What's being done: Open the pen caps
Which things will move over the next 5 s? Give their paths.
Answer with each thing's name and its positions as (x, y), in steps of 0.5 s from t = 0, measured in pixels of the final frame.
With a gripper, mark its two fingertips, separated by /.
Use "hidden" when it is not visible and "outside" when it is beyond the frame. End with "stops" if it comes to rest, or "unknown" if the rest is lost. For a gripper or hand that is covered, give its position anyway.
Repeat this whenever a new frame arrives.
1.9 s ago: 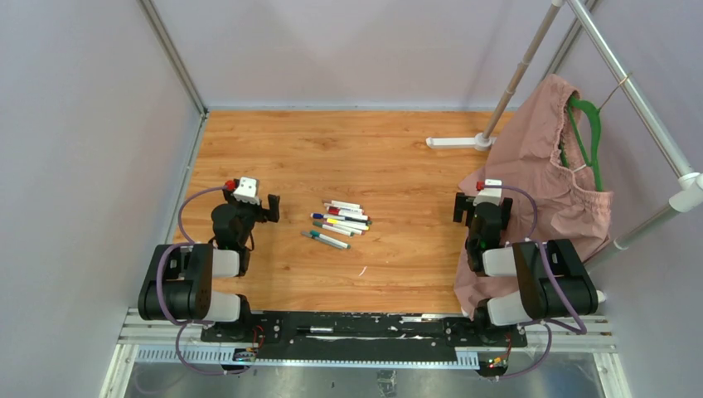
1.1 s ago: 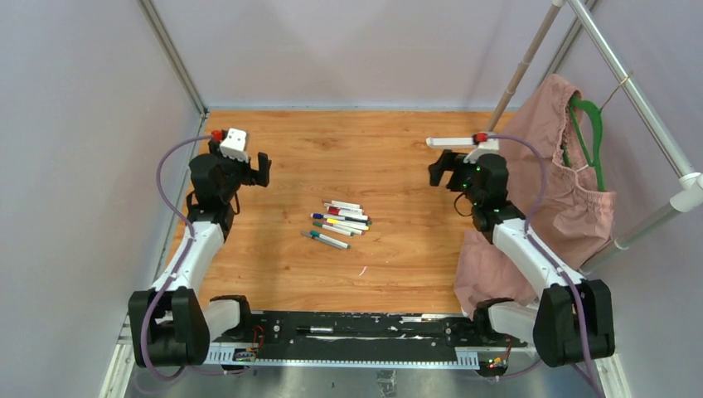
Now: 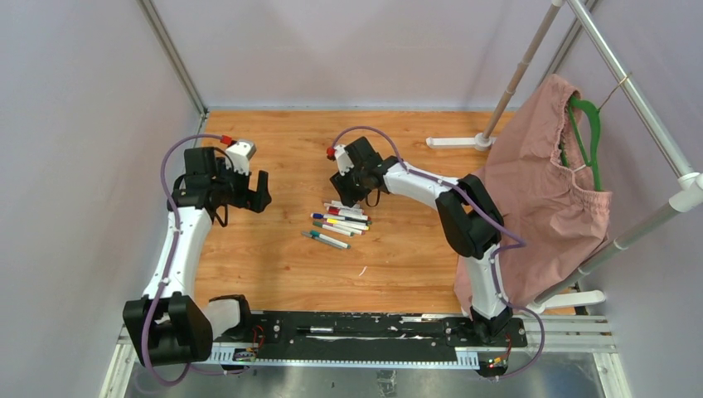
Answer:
white pen with tan tip: (344, 204) (344, 204) (346, 203) (349, 201) (335, 203) (315, 216) (304, 227) stops
tan pen cap: (327, 201) (327, 201) (331, 197) (337, 192) (323, 193) (302, 208) (290, 219) (288, 219) (286, 216) (293, 218) (292, 219)
robot's left gripper: (244, 189)/(271, 198) (243, 187)/(270, 198) (244, 186)/(271, 197) (249, 186)/(275, 199) (269, 183)/(286, 210) (289, 194)/(290, 224) (295, 215)/(293, 223) (294, 214)/(292, 219) (292, 211)/(291, 213) (294, 207)/(292, 224) (295, 211)/(294, 218)
robot's right gripper: (343, 204)/(353, 195) (343, 205)/(351, 198) (347, 204)/(350, 201) (351, 205)/(354, 203) (341, 196)/(343, 195) (319, 227)/(321, 225) (311, 232)/(312, 231) (308, 230)/(309, 229) (301, 232)/(308, 228) (308, 234)/(309, 233) (307, 235)/(308, 234)

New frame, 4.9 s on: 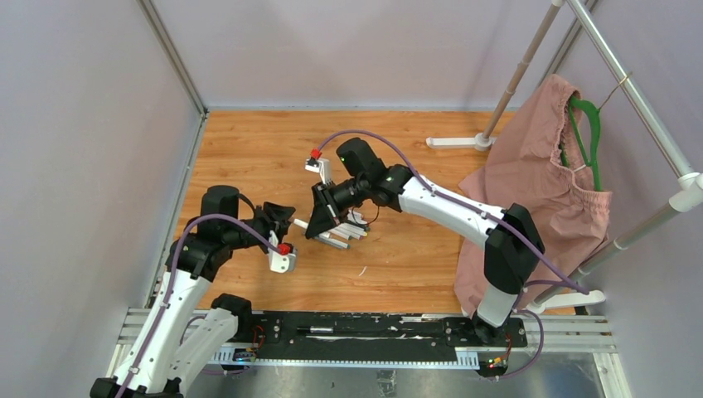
white pen with tan tip: (306, 225) (312, 227) (319, 228) (359, 248) (379, 216) (388, 218) (393, 220) stops
tan pen cap: (291, 219) (297, 220) (305, 220) hidden hidden hidden hidden hidden (285, 236) stops
robot's left gripper: (295, 210)/(294, 220) (293, 214)/(292, 217) (308, 213)/(307, 216) (276, 194)/(276, 197) (277, 213)/(276, 217) (279, 227)/(279, 231) (280, 230)/(280, 233) (280, 232)/(279, 242) (281, 202)/(283, 223) (273, 193)/(279, 214) (273, 195)/(279, 215)
robot's right gripper: (307, 236)/(308, 235) (306, 237)/(307, 236) (326, 238)/(327, 237) (357, 255)/(358, 255) (378, 220)/(380, 219) (391, 217)/(393, 216) (393, 224)/(402, 220) (393, 208)/(403, 202) (359, 202)/(368, 195) (345, 207)/(351, 201) (346, 212)/(351, 207)

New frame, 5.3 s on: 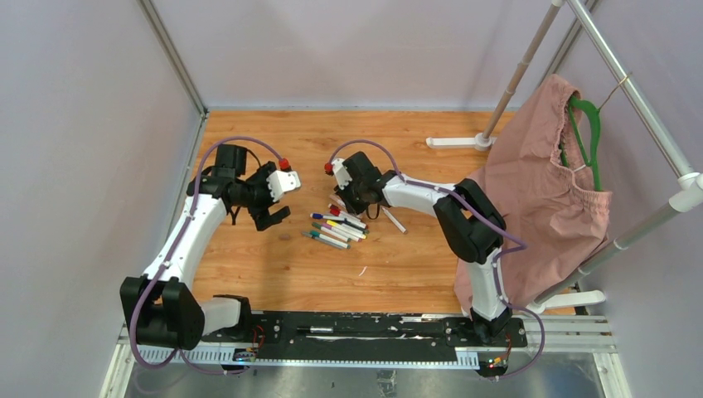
white pen with pink tip: (345, 206) (347, 196) (331, 208) (319, 222) (317, 224) (316, 224) (316, 225) (316, 225) (317, 225) (326, 228) (357, 229)
pink pen cap: (333, 198) (335, 187) (320, 200) (306, 213) (304, 217) (303, 217) (304, 219) (304, 219) (304, 219) hidden hidden
robot's left gripper: (273, 191)/(282, 220) (274, 185)/(283, 217) (291, 184)/(286, 216) (304, 205)/(299, 220) (303, 212)/(302, 215) (303, 212)/(302, 215) (304, 202)/(298, 223) (304, 211)/(301, 222) (303, 216)/(302, 219) (305, 217)/(304, 219) (282, 206)/(282, 208)
robot's right gripper: (349, 210)/(351, 208) (351, 200)/(352, 199) (339, 216)/(340, 215) (326, 226)/(326, 226) (323, 229)/(323, 228) (314, 226)/(317, 224) (313, 228)/(314, 228) (315, 227)/(315, 227) (315, 228)/(315, 228) (321, 231)/(321, 231) (358, 255)/(359, 255)

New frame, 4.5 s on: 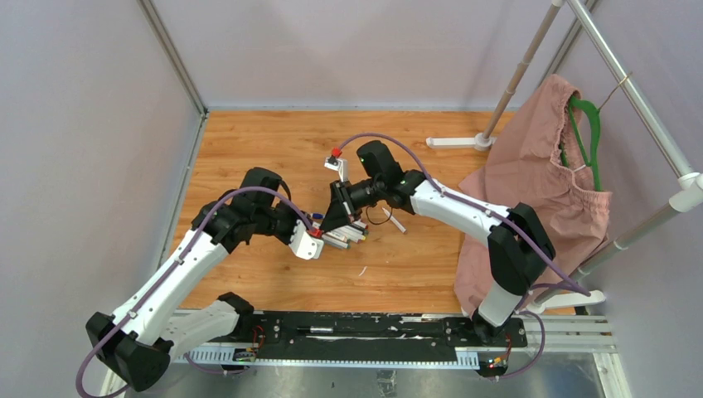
white pen with pink tip: (327, 229) (359, 229) (381, 228) stops
robot's left gripper: (306, 217)/(305, 220) (283, 208)/(282, 211) (284, 246)/(284, 249) (287, 249)/(286, 252) (288, 244)/(287, 253) (288, 214)/(289, 233) (273, 193)/(279, 214) (266, 194)/(275, 214) (247, 196)/(259, 212) stops
robot's right gripper: (322, 231)/(322, 231) (361, 252)/(361, 252) (382, 225)/(382, 225) (383, 227)/(390, 222) (386, 217)/(394, 212) (375, 214)/(378, 211) (353, 215)/(362, 210) (339, 203)/(349, 195) (318, 221)/(324, 214) (318, 221)/(323, 214) (323, 222)/(325, 220)

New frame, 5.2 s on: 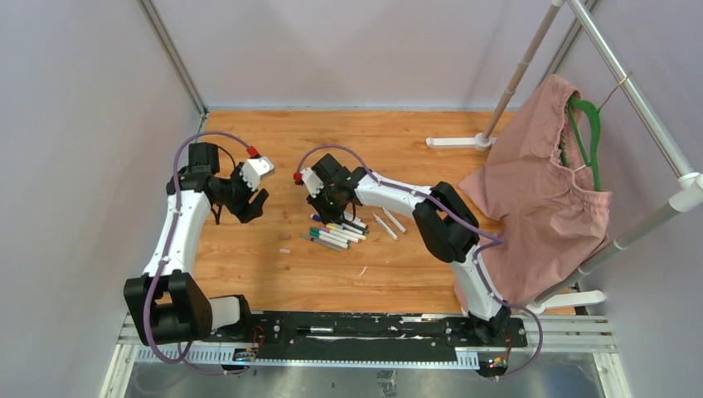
white marker with blue tip: (330, 221) (324, 212) (311, 222) (307, 223) (310, 224) (314, 223) (345, 252) (373, 238) (379, 232) stops
blue marker cap: (315, 217) (310, 206) (297, 214) (292, 215) hidden (299, 215) hidden hidden hidden hidden hidden
robot's left gripper: (251, 197)/(263, 213) (267, 205)/(273, 226) (293, 203)/(289, 226) (293, 211)/(292, 214) (292, 210)/(291, 213) (296, 208)/(295, 211) (283, 196)/(282, 199) (278, 211)/(277, 214) stops
robot's right gripper: (324, 222)/(325, 221) (319, 212)/(320, 210) (306, 219)/(307, 218) (298, 220)/(299, 219) (305, 230)/(306, 230) (311, 231)/(312, 230) (341, 256)/(341, 256) (368, 242)/(369, 242) (380, 231)/(382, 230) stops

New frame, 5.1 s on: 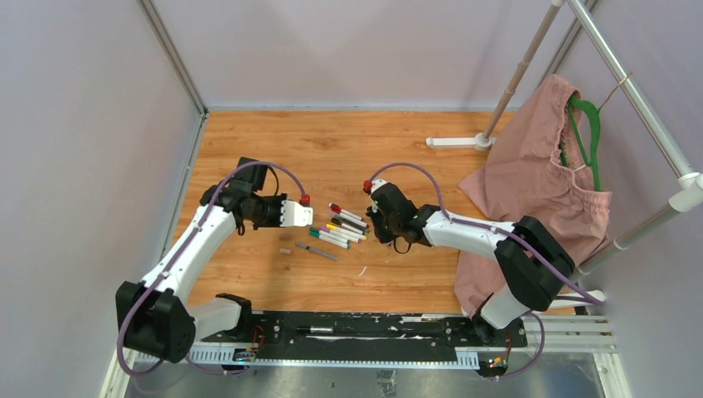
tan pen cap: (285, 236) (285, 236) hidden (265, 229) (265, 229) (265, 229) (265, 229) hidden hidden hidden hidden
robot's left gripper: (280, 216)/(280, 219) (285, 228)/(284, 234) (289, 232)/(288, 238) (290, 204)/(291, 217) (240, 213)/(244, 219) (249, 223)/(254, 229) (253, 215)/(259, 225) (281, 222)/(281, 239) (291, 231)/(285, 250) (299, 231)/(293, 243) (296, 229)/(296, 230)
robot's right gripper: (376, 234)/(378, 233) (380, 234)/(381, 234) (392, 234)/(393, 234) (364, 239)/(374, 233) (320, 261)/(329, 249) (321, 260)/(324, 256) (328, 260)/(329, 258) (327, 255)/(328, 253) (325, 253)/(326, 252) (316, 249)/(317, 248) (311, 251)/(317, 245)

